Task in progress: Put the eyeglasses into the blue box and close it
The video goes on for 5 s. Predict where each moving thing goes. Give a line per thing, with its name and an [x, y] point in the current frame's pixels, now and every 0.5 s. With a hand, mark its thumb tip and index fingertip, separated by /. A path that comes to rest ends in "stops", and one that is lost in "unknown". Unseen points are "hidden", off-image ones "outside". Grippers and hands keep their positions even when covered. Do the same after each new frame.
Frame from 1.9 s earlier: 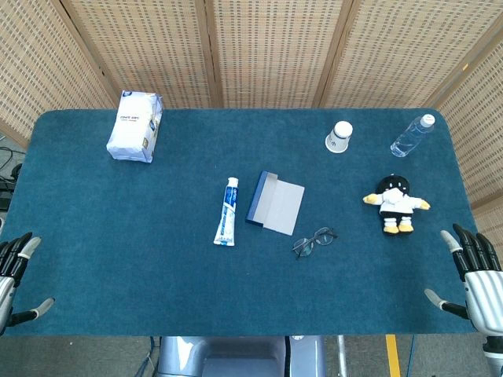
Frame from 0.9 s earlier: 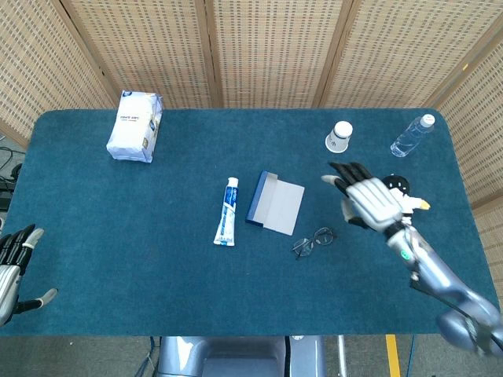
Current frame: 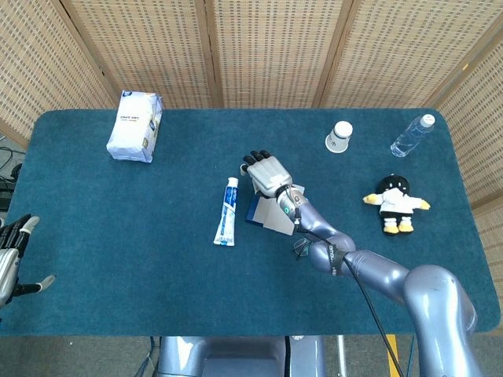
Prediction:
blue glasses box: [276, 203] [276, 203] [278, 209] [282, 221] [284, 229] stops
thin-framed eyeglasses: [314, 243] [314, 243] [314, 243] [316, 248] [317, 251] stops
left robot hand: [54, 277]/[38, 218] [53, 276]/[36, 217] [53, 276]/[35, 217] [55, 279]/[39, 219] [58, 282]/[43, 222] [61, 286]/[49, 225] [62, 292]/[51, 231] [62, 295]/[50, 234] stops
right robot hand: [256, 189]/[241, 170] [260, 188]/[250, 170] [273, 187]/[265, 171] [288, 194]/[283, 174] [303, 199]/[294, 175] [318, 219]/[297, 188] [330, 254]/[303, 222] [322, 259]/[303, 236] [316, 258]/[303, 240] [315, 257]/[304, 240] [317, 256]/[307, 240]

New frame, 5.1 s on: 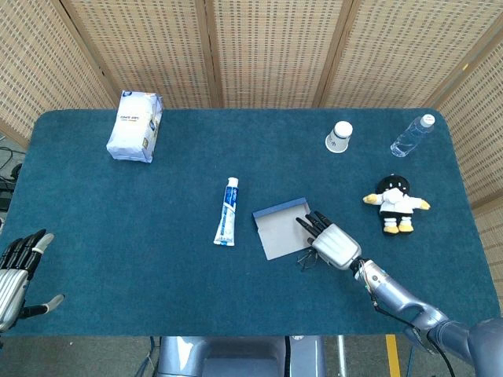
thin-framed eyeglasses: [317, 253] [315, 253] [299, 242] [288, 231] [284, 229] [280, 224] stops
right robot hand: [317, 255]/[308, 240] [316, 254]/[307, 240] [301, 244]/[292, 229] [289, 232]/[280, 217] [285, 230]/[276, 214] [282, 225]/[272, 210] [282, 225]/[271, 208] [284, 228]/[271, 209] [294, 248]/[278, 228] [297, 257]/[279, 234] [295, 255]/[278, 232]

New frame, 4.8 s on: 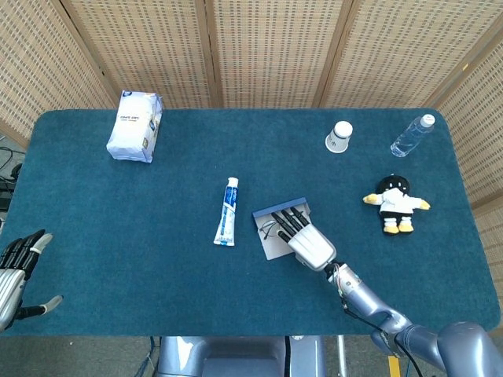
blue glasses box: [284, 229] [284, 229] [284, 228] [284, 227] [282, 223] [279, 212] [278, 205] [278, 205] [284, 211] [299, 231] [314, 249]
thin-framed eyeglasses: [281, 224] [281, 224] [281, 223] [281, 222] [279, 218] [276, 210] [276, 207] [276, 207] [282, 214] [297, 232] [311, 249]
left robot hand: [61, 297]/[51, 235] [63, 296]/[53, 234] [64, 296]/[54, 234] [64, 295]/[55, 234] [64, 295]/[54, 234] [65, 295]/[54, 233] [63, 294]/[52, 232] [63, 293]/[53, 232] [64, 294]/[54, 232] [66, 297]/[58, 235] [68, 299]/[62, 237]
right robot hand: [296, 256]/[278, 233] [294, 254]/[277, 231] [292, 254]/[276, 231] [291, 254]/[275, 233] [290, 249]/[276, 229] [287, 236]/[276, 214] [283, 224]/[272, 200] [283, 224]/[276, 205] [291, 228]/[283, 213] [307, 245]/[299, 233] [320, 261]/[311, 250]

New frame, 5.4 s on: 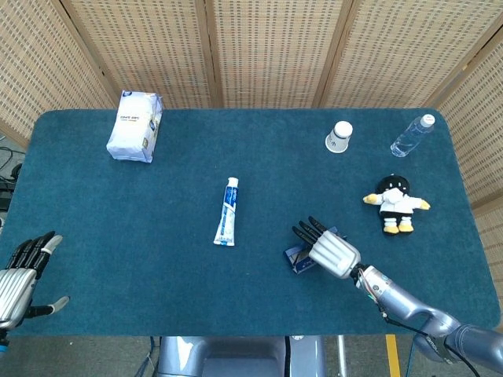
right robot hand: [316, 261]/[304, 245] [306, 255]/[294, 240] [297, 251]/[283, 233] [292, 248]/[276, 227] [291, 246]/[271, 222] [294, 247]/[270, 217] [309, 255]/[287, 227] [306, 263]/[284, 239] [298, 262]/[273, 238] [297, 261]/[272, 236] [297, 261]/[276, 240]

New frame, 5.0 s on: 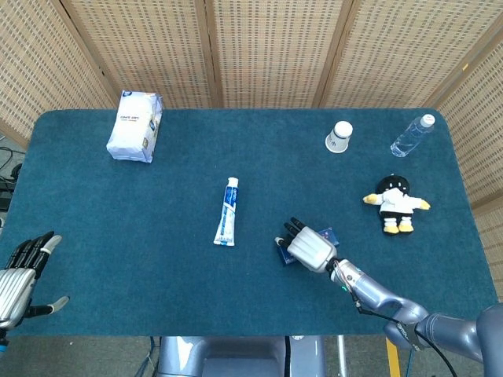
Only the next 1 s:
left robot hand: [68, 298]/[61, 236] [68, 298]/[61, 236] [59, 292]/[46, 231]
right robot hand: [297, 261]/[276, 240] [309, 271]/[273, 234] [369, 262]/[362, 206]

